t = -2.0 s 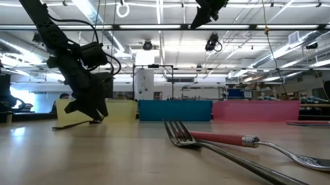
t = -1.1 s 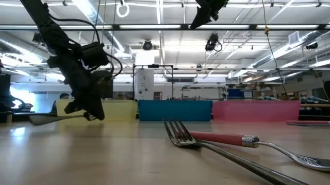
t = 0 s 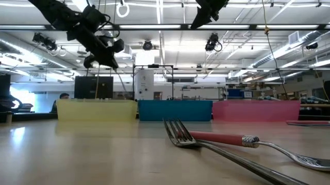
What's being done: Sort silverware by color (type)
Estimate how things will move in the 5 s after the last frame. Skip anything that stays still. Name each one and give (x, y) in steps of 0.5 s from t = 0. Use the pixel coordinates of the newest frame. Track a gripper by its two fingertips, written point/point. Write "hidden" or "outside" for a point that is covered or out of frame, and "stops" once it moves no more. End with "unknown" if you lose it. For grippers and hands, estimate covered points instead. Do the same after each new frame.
silver fork: (122, 83) (106, 91) hidden hidden hidden hidden hidden hidden hidden hidden hidden
robot's left gripper: (118, 66)/(118, 66) (104, 77)/(105, 76) (104, 81)/(107, 80) (101, 86)/(106, 85) (113, 80)/(117, 78) (134, 59)/(136, 56) (143, 47)/(144, 43) (146, 38)/(146, 34) (148, 32)/(148, 28) (148, 33)/(148, 28) (147, 35)/(147, 30)
robot's right gripper: (190, 28)/(191, 29) (190, 28)/(191, 29) (190, 28)/(191, 29) (190, 28)/(191, 29) (190, 28)/(191, 29) (194, 31)/(196, 32) (197, 22)/(198, 25) (203, 7)/(204, 11) (229, 9)/(230, 13) (258, 23)/(258, 28) (255, 17)/(256, 22)

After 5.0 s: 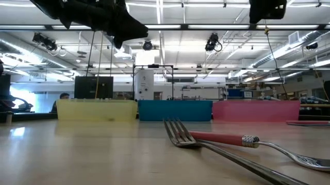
robot's left gripper: (147, 35)/(147, 30) (144, 44)/(145, 39) (144, 44)/(145, 39) (144, 44)/(145, 40) (143, 47)/(144, 42) stops
robot's right gripper: (255, 17)/(256, 22) (264, 11)/(262, 17) (252, 11)/(250, 18) (279, 39)/(269, 48) outside outside outside outside outside outside outside

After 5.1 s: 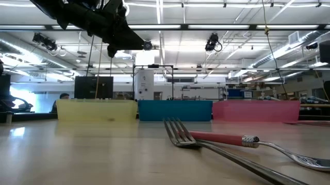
iridescent blue fork: (315, 124) (316, 112) (299, 96) (249, 74) (186, 55) (167, 72) (176, 89) (178, 97) (177, 99) hidden hidden
robot's left gripper: (142, 48)/(144, 43) (142, 48)/(144, 43) (142, 48)/(143, 44) (141, 50)/(143, 45) (141, 50)/(143, 46) (139, 56)/(140, 52) (140, 54)/(141, 51) (141, 51)/(143, 47) (141, 52)/(143, 48) (140, 53)/(142, 49) (141, 48)/(141, 45)
robot's right gripper: outside outside outside (272, 40)/(272, 40) (199, 33)/(199, 33) (180, 61)/(180, 61) (185, 78)/(185, 78) (184, 93)/(184, 94) (184, 93)/(184, 94) (184, 94)/(185, 96) (180, 61)/(180, 65)

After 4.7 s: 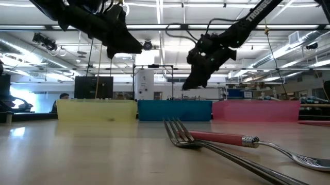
silver fork: (232, 157) (232, 157) (232, 157) (232, 157) (232, 157) (232, 157) (232, 157) (234, 157) (238, 158) (239, 158) (243, 158)
robot's left gripper: (141, 51)/(142, 47) (141, 41)/(140, 37) (149, 50)/(147, 46) (160, 42)/(155, 32) (165, 44)/(162, 25) (171, 69)/(171, 45) (166, 107)/(172, 88) (160, 116)/(166, 98) (178, 129)/(187, 112) (174, 132)/(180, 120) (182, 124)/(183, 123)
robot's right gripper: (182, 86)/(183, 88) (181, 38)/(181, 41) (182, 22)/(182, 25) (183, 13)/(183, 18) outside outside outside stops

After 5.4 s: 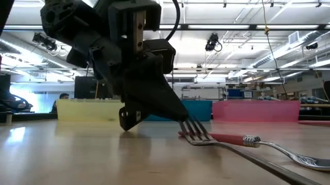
silver fork: (247, 156) (257, 139) (237, 121) (199, 103) (161, 84) (140, 78) (129, 79) (112, 81) (104, 85) (107, 97) hidden
robot's left gripper: (182, 115)/(182, 115) (187, 74)/(187, 74) (176, 54)/(176, 54) (163, 57)/(163, 57) (144, 62)/(144, 62) (131, 63)/(131, 63) (114, 59)/(114, 59) (98, 63)/(98, 63) (98, 69)/(98, 69) (100, 85)/(100, 85) (93, 96)/(93, 96)
robot's right gripper: outside outside outside outside outside outside/(205, 1) (206, 4)/(207, 7) (206, 6)/(207, 8) (207, 9)/(208, 11) stops

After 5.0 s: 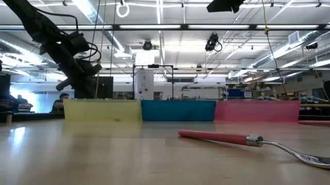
robot's left gripper: (93, 96)/(93, 96) (90, 97)/(93, 96) (96, 92)/(100, 91) (118, 76)/(120, 74) (129, 66)/(130, 64) (129, 67)/(130, 64) (128, 68)/(130, 65) (128, 68)/(130, 66) (127, 70)/(128, 68) stops
robot's right gripper: (206, 8)/(207, 11) (206, 7)/(207, 10) (206, 7)/(207, 10) (205, 4)/(207, 9) (206, 6)/(208, 12) (222, 26)/(223, 32) (247, 2)/(243, 16) (327, 34)/(325, 49) outside outside outside

